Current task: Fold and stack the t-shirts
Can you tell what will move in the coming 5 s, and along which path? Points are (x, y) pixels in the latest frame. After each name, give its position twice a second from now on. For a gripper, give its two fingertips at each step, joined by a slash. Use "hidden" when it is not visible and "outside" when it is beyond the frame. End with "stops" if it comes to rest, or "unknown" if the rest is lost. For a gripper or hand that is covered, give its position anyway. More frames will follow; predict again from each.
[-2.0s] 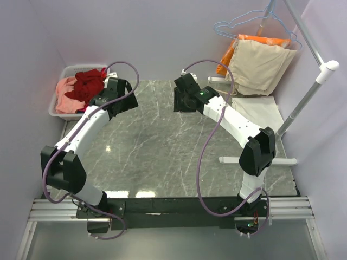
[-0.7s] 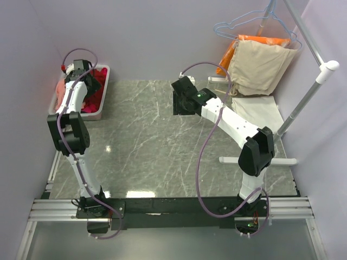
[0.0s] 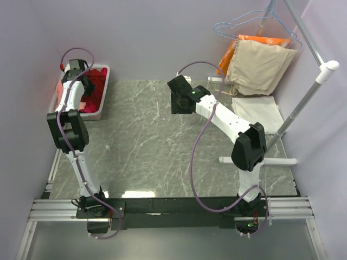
dark red t-shirt: (88, 86) (90, 84) (106, 88) (143, 102) (141, 119) (138, 124) (136, 124) (135, 124) (137, 117) (140, 111) (143, 109)
robot's left gripper: (90, 93)/(91, 92) (91, 88)/(91, 88) (100, 58)/(100, 58) (127, 63)/(127, 63) (131, 89)/(131, 89) (121, 96)/(121, 96) (119, 97)/(119, 97) (114, 97)/(114, 97) (100, 81)/(100, 81) (85, 76)/(86, 76) (80, 78)/(82, 77)
robot's right gripper: (176, 112)/(183, 112) (177, 118)/(184, 118) (181, 110)/(188, 110) (187, 102)/(195, 103) (177, 122)/(184, 122) (165, 138)/(172, 137) (165, 139)/(171, 138) (169, 138)/(169, 138) (198, 97)/(198, 97) (227, 79)/(227, 79) (231, 92)/(231, 92)

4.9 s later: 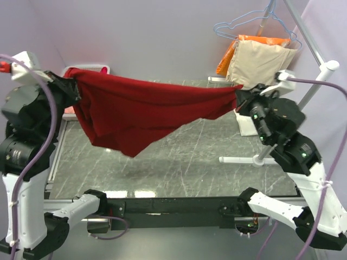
dark red t-shirt: (142, 106) (152, 125) (157, 132) (159, 132) (159, 131) (159, 131) (159, 131) (159, 131) (160, 130) (161, 129) (162, 124)
robot's left gripper: (74, 78)/(76, 77) (136, 102)/(137, 101) (145, 96)/(152, 94) (134, 100)/(149, 96) (122, 112)/(139, 107) (122, 158)/(136, 153) (127, 170)/(138, 165) (129, 172)/(138, 168) (131, 175)/(137, 173) (133, 171)/(133, 171) (121, 133)/(121, 133)
robot's right gripper: (235, 88)/(235, 88) (215, 118)/(215, 118) (215, 115)/(215, 115) (219, 108)/(226, 113) (220, 109)/(228, 114) (216, 111)/(223, 116) (215, 113)/(221, 117) (216, 115)/(222, 118) (218, 115)/(223, 118) (218, 115)/(222, 118) (215, 130)/(222, 132)

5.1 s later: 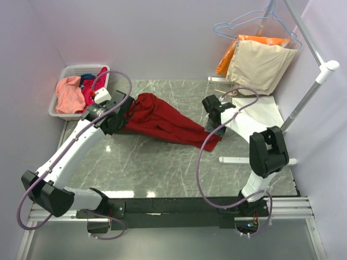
dark red t-shirt: (163, 122) (161, 125) (158, 125) (155, 122) (148, 121) (147, 124) (147, 127) stops
robot's left gripper: (117, 126)/(117, 126) (117, 118)/(117, 118) (117, 118)/(117, 118) (102, 122)/(102, 122) (93, 128)/(93, 128) (92, 130)/(92, 130) (96, 128)/(96, 128) stops
robot's right gripper: (211, 134)/(218, 136) (201, 150)/(207, 151) (201, 155)/(207, 156) (199, 143)/(203, 144) (206, 125)/(206, 125) (207, 129)/(210, 130) (211, 128)/(215, 129) (205, 139)/(207, 139) (202, 141)/(205, 142) (202, 143)/(208, 144) (200, 143)/(201, 143)

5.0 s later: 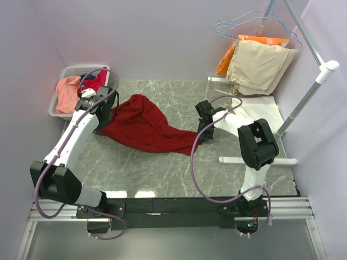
dark red t-shirt: (146, 127) (145, 127) (154, 112) (152, 101) (158, 98) (174, 93) (179, 88) (176, 105) (169, 110) (171, 93) (183, 82)
robot's left gripper: (96, 128)/(96, 128) (95, 128)/(95, 128) (92, 106)/(92, 106) (70, 82)/(70, 82) (66, 51)/(66, 51) (99, 61)/(99, 61) (79, 54)/(79, 54) (49, 54)/(49, 54) (98, 56)/(98, 56) (95, 47)/(95, 47) (71, 60)/(71, 60)
robot's right gripper: (200, 143)/(200, 143) (203, 142)/(203, 142) (211, 101)/(211, 101) (231, 93)/(231, 93) (247, 67)/(247, 67) (249, 34)/(249, 34) (271, 37)/(271, 37) (301, 44)/(301, 44) (231, 34)/(231, 34) (238, 33)/(238, 33) (278, 57)/(278, 57)

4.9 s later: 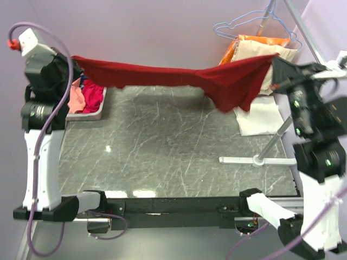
dark red t-shirt: (184, 79) (172, 106) (165, 119) (170, 86) (171, 81) (173, 122) (173, 127) stops
robot's left gripper: (74, 59)/(74, 59) (56, 53)/(56, 53) (99, 60)/(99, 60) (105, 39)/(105, 39) (104, 85)/(104, 85) (110, 149)/(110, 149) (107, 160)/(107, 160) (107, 161)/(107, 161) (107, 166)/(107, 166) (106, 170)/(106, 170) (106, 162)/(106, 162)
robot's right gripper: (274, 54)/(274, 54) (298, 61)/(298, 61) (228, 53)/(228, 53) (231, 29)/(231, 29) (231, 84)/(231, 84) (218, 152)/(218, 152) (228, 165)/(228, 165) (236, 162)/(236, 162) (236, 162)/(236, 162) (237, 162)/(237, 162) (232, 144)/(232, 144)

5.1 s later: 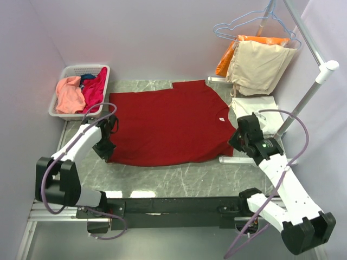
dark red t-shirt: (171, 126) (171, 122) (170, 120) (170, 119) stops
robot's left gripper: (107, 160)/(107, 160) (109, 146)/(109, 146) (109, 140)/(109, 140) (109, 137)/(109, 137) (103, 118)/(111, 113) (104, 120)/(114, 114) (107, 129)/(117, 124) stops
robot's right gripper: (231, 141)/(231, 141) (228, 128)/(228, 128) (227, 120)/(227, 120) (222, 115)/(222, 115) (215, 100)/(217, 101) (213, 118)/(216, 120) (201, 134)/(204, 135) (200, 136)/(203, 138) (199, 131)/(200, 131) (195, 121)/(195, 121) (187, 111)/(188, 111)

